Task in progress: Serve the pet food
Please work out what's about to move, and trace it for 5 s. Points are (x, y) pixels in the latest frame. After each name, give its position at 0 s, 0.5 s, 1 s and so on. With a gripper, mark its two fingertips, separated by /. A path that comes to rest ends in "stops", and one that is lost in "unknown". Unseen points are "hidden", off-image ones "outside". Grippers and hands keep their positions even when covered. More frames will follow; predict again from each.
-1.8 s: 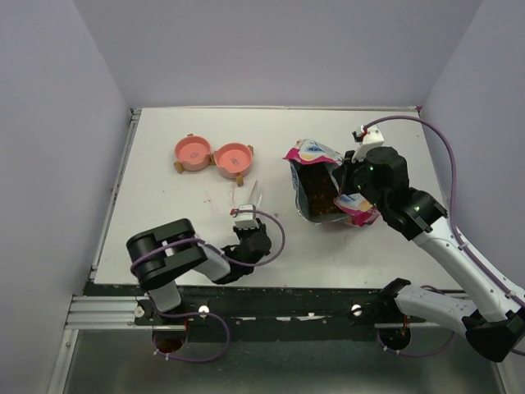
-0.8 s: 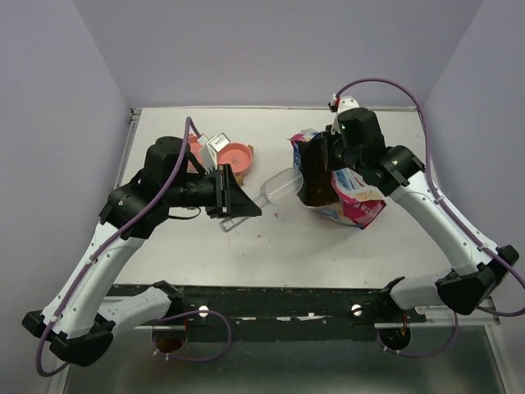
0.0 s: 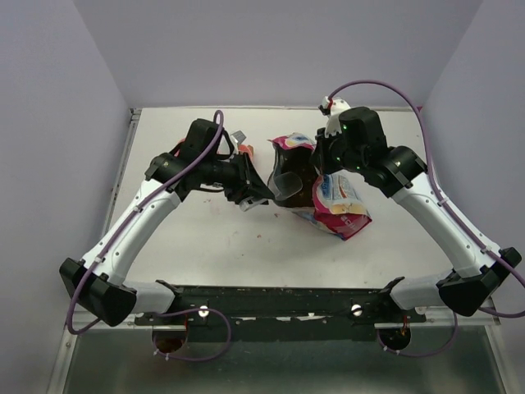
clear plastic scoop: (275, 190) (282, 184) hidden (300, 180) (300, 181) (298, 183) (295, 187) (292, 190) (291, 185) (290, 187) (273, 180)
colourful pet food bag: (320, 187) (317, 188) (321, 191) (326, 193) (330, 193) stops
robot's left gripper: (271, 201)/(275, 197) (277, 187)/(282, 183) (301, 187)/(305, 184) (304, 185)/(306, 182) (297, 191)/(298, 190) (288, 194)/(291, 192) (290, 196)/(294, 194) (284, 202)/(286, 199) (281, 198)/(281, 195) (280, 198)/(280, 196) (265, 198)/(264, 197)
robot's right gripper: (309, 159)/(309, 159) (305, 165)/(305, 165) (308, 164)/(308, 164) (320, 164)/(320, 164) (338, 159)/(338, 159) stops

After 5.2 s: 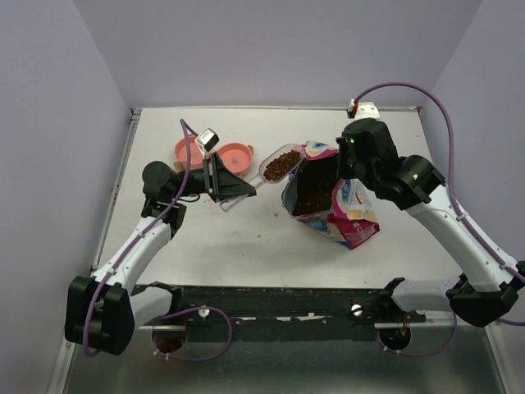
clear plastic scoop: (262, 175) (241, 155) (225, 146) (218, 152) (212, 159) (208, 163) (208, 162) (211, 160) (219, 159) (216, 157) (231, 172)
robot's left gripper: (256, 189)/(255, 188) (233, 157)/(233, 154) (224, 157)/(223, 153) (212, 169)/(212, 166) (206, 171)/(207, 167) (203, 171)/(205, 168) (202, 167)/(204, 164) (206, 168)/(210, 165) (214, 168)/(219, 167) (213, 164)/(218, 164) (226, 185)/(231, 183)

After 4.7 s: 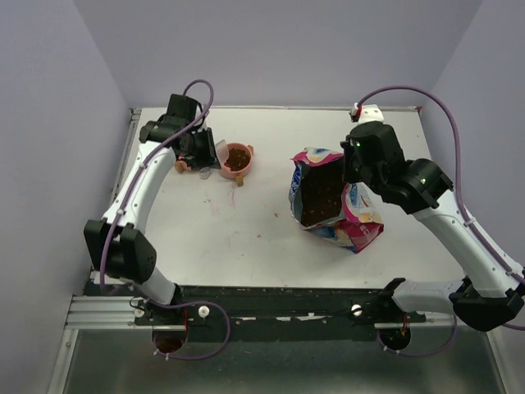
clear plastic scoop: (217, 158) (241, 182) (265, 205) (279, 207) (294, 209) hidden hidden (308, 199) (304, 199) (301, 201) (300, 204)
robot's left gripper: (216, 168)/(221, 167) (239, 192)/(243, 190) (262, 226)/(265, 225) (292, 209)/(297, 206) (297, 215)/(303, 212) (306, 210)/(311, 207) (315, 204)/(318, 202) (307, 208)/(309, 206) (291, 213)/(293, 211) (290, 212)/(293, 210) (294, 216)/(297, 213)
robot's right gripper: (344, 163)/(344, 163) (342, 163)/(342, 163) (337, 167)/(337, 167) (329, 170)/(329, 170) (322, 173)/(322, 173) (321, 176)/(321, 176) (329, 175)/(329, 175) (342, 167)/(342, 167) stops

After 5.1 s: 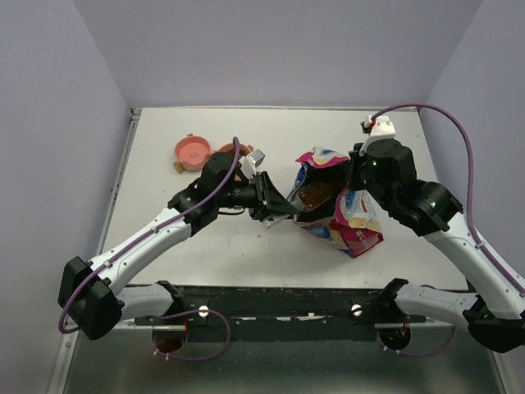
clear plastic scoop: (300, 204) (297, 205) (298, 204) (300, 203) (288, 196) (264, 186) (225, 163) (195, 152) (184, 155) (182, 159) (181, 160)
robot's left gripper: (295, 214)/(297, 211) (292, 216)/(294, 214) (294, 211)/(295, 209) (293, 213)/(293, 211) (286, 217)/(286, 216) (259, 204)/(259, 203) (226, 174)/(225, 171) (192, 161)/(191, 159) (185, 163)/(184, 160) (182, 167)/(182, 163) (184, 167)/(184, 163)

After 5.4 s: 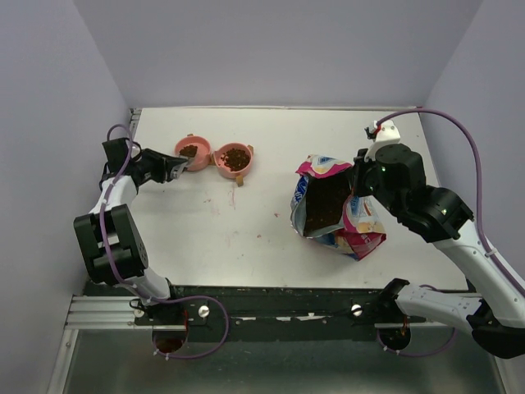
clear plastic scoop: (182, 161) (186, 157) (188, 156) (186, 155) (184, 154) (196, 167) (217, 190) (237, 213) (238, 226) (238, 235) (229, 236)
robot's left gripper: (186, 165)/(186, 160) (187, 161)/(188, 156) (187, 162)/(189, 157) (186, 159)/(189, 155) (185, 159)/(188, 155) (185, 156)/(188, 152) (205, 177)/(208, 173) (235, 226)/(237, 224) (239, 245)/(242, 243) (237, 247)/(240, 245) (223, 259)/(233, 251)

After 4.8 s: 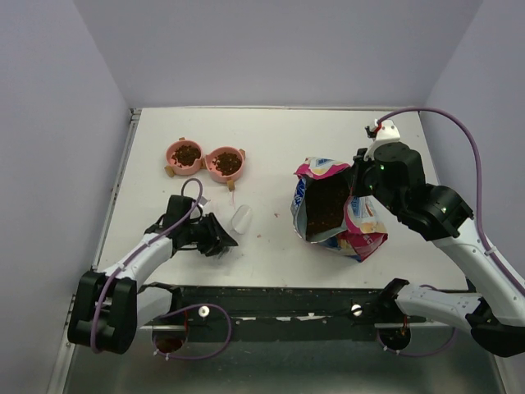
clear plastic scoop: (233, 231) (222, 241) (208, 247) (203, 250) stops
colourful pet food bag: (338, 209) (338, 209) (338, 209) (337, 209) (325, 211) (302, 217) (293, 220) stops
robot's left gripper: (232, 249)/(237, 244) (214, 245)/(230, 235) (254, 211)/(274, 207) (298, 211)/(309, 211) (293, 202)/(293, 202) (257, 203)/(257, 203) (263, 184)/(263, 184) (264, 180)/(264, 180) (245, 158)/(261, 150) (254, 154)/(266, 148) (249, 169)/(258, 153)
robot's right gripper: (345, 172)/(345, 172) (345, 173)/(345, 173) (343, 173)/(343, 173) (343, 173)/(343, 173) (325, 181)/(325, 181) (280, 201)/(280, 201) (286, 216)/(302, 199) (303, 220)/(321, 204) (317, 216)/(319, 214) stops

